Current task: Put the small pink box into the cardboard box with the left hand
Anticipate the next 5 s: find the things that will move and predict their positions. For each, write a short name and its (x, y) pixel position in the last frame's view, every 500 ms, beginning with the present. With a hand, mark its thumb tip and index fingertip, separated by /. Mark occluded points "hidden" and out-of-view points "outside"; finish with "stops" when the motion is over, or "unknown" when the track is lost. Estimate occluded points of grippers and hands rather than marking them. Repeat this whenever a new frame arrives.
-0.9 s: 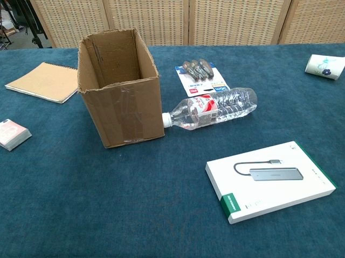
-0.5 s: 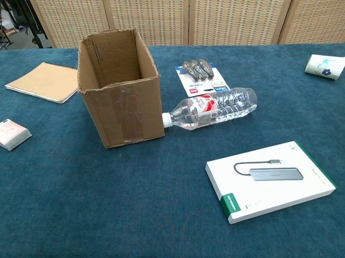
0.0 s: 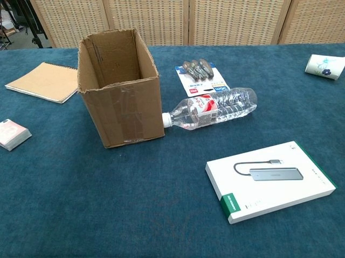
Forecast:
small pink box: (12, 135) (12, 135) (12, 135) (12, 135) (12, 135) (12, 135) (12, 135) (11, 136) (9, 130) hidden (17, 4)
left robot hand: outside outside outside outside outside (0, 140)/(21, 98) (0, 144)/(24, 104) (0, 144)/(25, 105) (0, 137)/(24, 96) outside (18, 16)/(27, 0)

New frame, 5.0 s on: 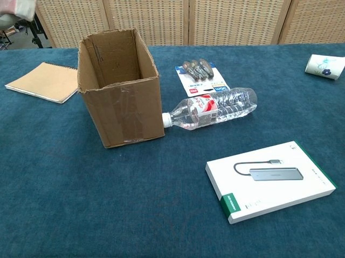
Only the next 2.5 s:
small pink box: (17, 4) (67, 3) (106, 6) (121, 86) stops
left robot hand: (18, 16)/(27, 0) (67, 15)/(77, 0) (105, 20)/(114, 0) (100, 25)/(105, 0) (11, 47)/(0, 0) outside

